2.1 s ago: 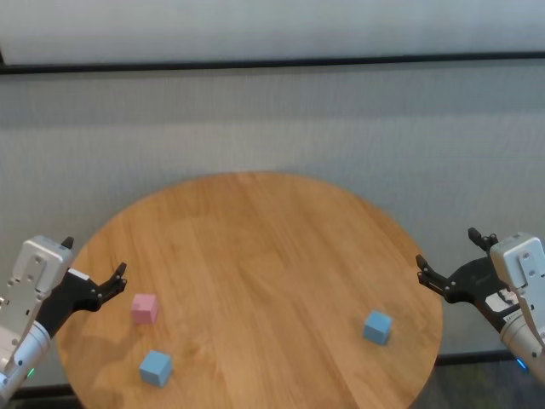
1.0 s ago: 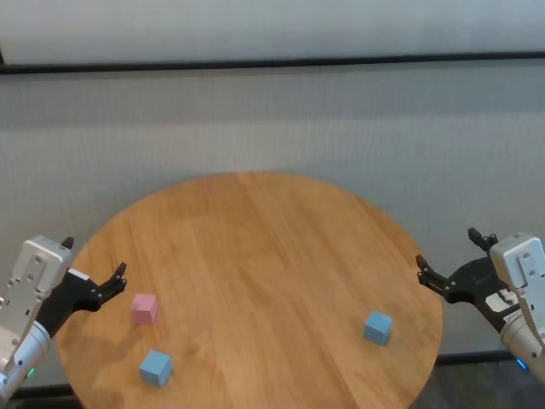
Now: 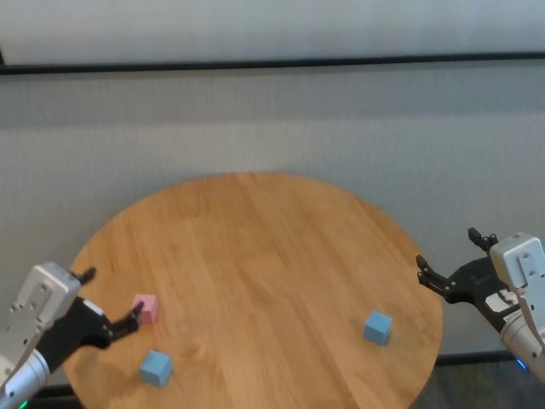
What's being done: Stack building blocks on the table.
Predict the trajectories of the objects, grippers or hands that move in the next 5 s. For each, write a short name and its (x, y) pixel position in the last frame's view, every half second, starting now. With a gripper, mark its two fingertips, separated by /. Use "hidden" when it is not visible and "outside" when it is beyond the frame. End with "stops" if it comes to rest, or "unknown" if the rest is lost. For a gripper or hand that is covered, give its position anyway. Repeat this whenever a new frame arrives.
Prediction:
robot's left gripper: (96, 267)/(141, 296) (121, 303)/(165, 331) (131, 337)/(173, 365) (127, 347)/(170, 372) (130, 346)/(174, 371) (132, 345)/(175, 370) (132, 343)/(175, 367) (134, 344)/(177, 367) (135, 345)/(176, 369) (138, 347)/(173, 367) (144, 350)/(167, 364)

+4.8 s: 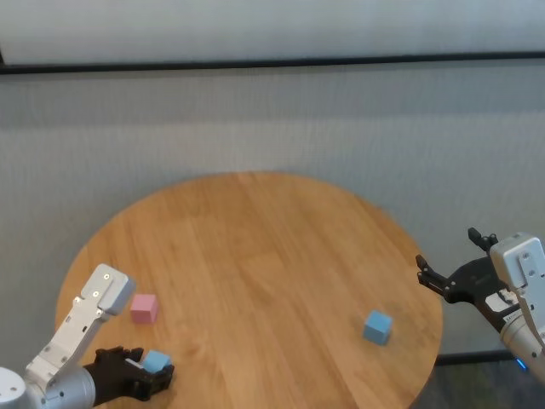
light blue cube: (155, 367) (152, 364) (169, 354) (207, 345) (244, 336) (246, 339) stops
robot's left gripper: (142, 349)/(170, 365) (149, 351)/(167, 362) (170, 337)/(185, 349) (207, 319)/(221, 332) (237, 321)/(250, 334) (245, 323)/(259, 337) (241, 319)/(261, 339) (232, 314)/(263, 344) (166, 263)/(212, 292) (81, 231)/(137, 250) (86, 233)/(142, 252)
robot's right gripper: (419, 257)/(467, 233) (419, 257)/(467, 233) (419, 257)/(467, 233) (419, 257)/(467, 233) (419, 257)/(467, 233) (419, 257)/(467, 233) (419, 257)/(467, 233) (419, 257)/(467, 233) (419, 257)/(467, 233) (407, 272)/(452, 248) (373, 317)/(413, 288)

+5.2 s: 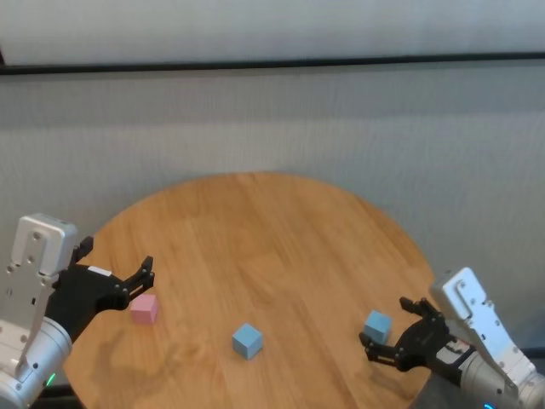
light blue cube: (377, 327) (377, 327) (377, 327) (377, 327) (377, 327) (377, 327) (376, 326) (368, 319) (332, 297) (285, 316) (265, 325)
robot's right gripper: (364, 330)/(402, 300) (360, 341)/(396, 309) (363, 341)/(399, 311) (361, 341)/(395, 312) (359, 342)/(393, 313) (361, 340)/(390, 315) (367, 335)/(385, 319) (361, 322)/(374, 311) (318, 311)/(331, 298) (277, 329)/(290, 314) (258, 337)/(271, 322)

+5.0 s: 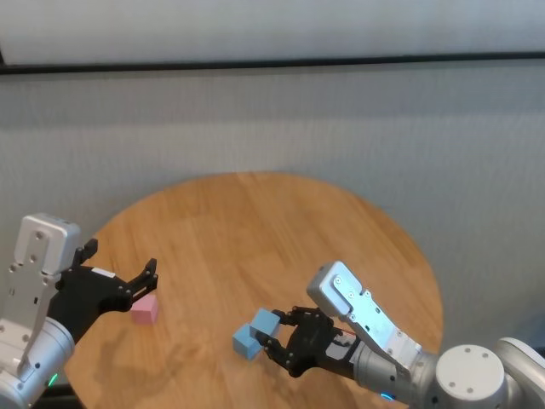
light blue cube: (265, 325) (255, 329) (256, 327) (254, 327) (252, 328) stops
robot's right gripper: (258, 337)/(271, 322) (250, 337)/(262, 323) (249, 336)/(262, 322) (247, 336)/(260, 322) (244, 336)/(257, 323) (243, 336)/(256, 323) (241, 336)/(254, 323) (240, 337)/(254, 322) (236, 341)/(258, 317) (229, 332)/(262, 298) (261, 267)/(301, 234)

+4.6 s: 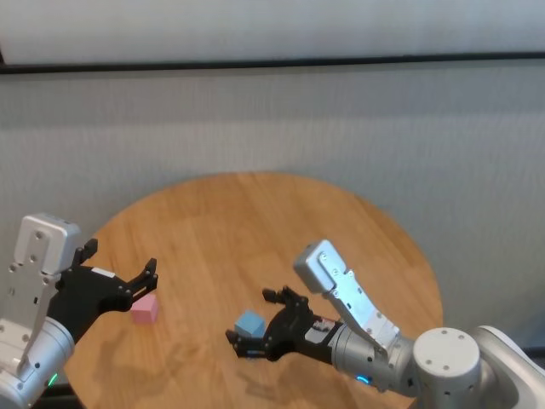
robot's left gripper: (93, 237)/(148, 256) (93, 237)/(148, 256) (93, 237)/(148, 256) (92, 247)/(147, 266) (83, 261)/(138, 282) (76, 271)/(130, 293) (79, 288)/(129, 311) (96, 294)/(143, 319) (117, 295)/(162, 318) (122, 298)/(167, 317) (123, 297)/(169, 314)
robot's right gripper: (231, 323)/(265, 288) (273, 254)/(314, 221) (310, 223)/(355, 192) (308, 225)/(353, 194) stops

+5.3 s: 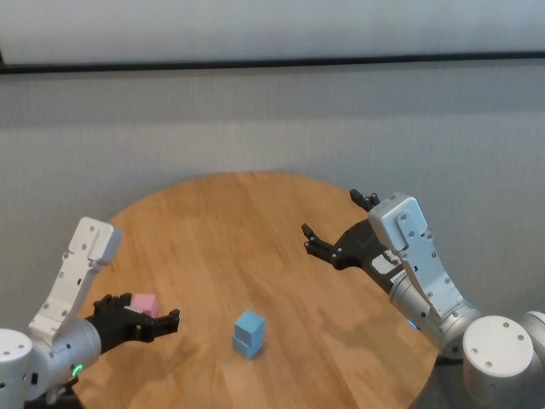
pink cube: (145, 308) (145, 308) (145, 308) (145, 308) (145, 308) (145, 308) (145, 308) (143, 307) (143, 304) (163, 299) (194, 294)
robot's left gripper: (124, 296)/(168, 312) (118, 296)/(163, 312) (119, 294)/(163, 310) (120, 292)/(163, 306) (122, 292)/(165, 306) (121, 293)/(163, 307) (124, 293)/(160, 305) (131, 295)/(153, 303) (135, 293)/(152, 300) (152, 281)/(168, 290) (189, 271)/(204, 284)

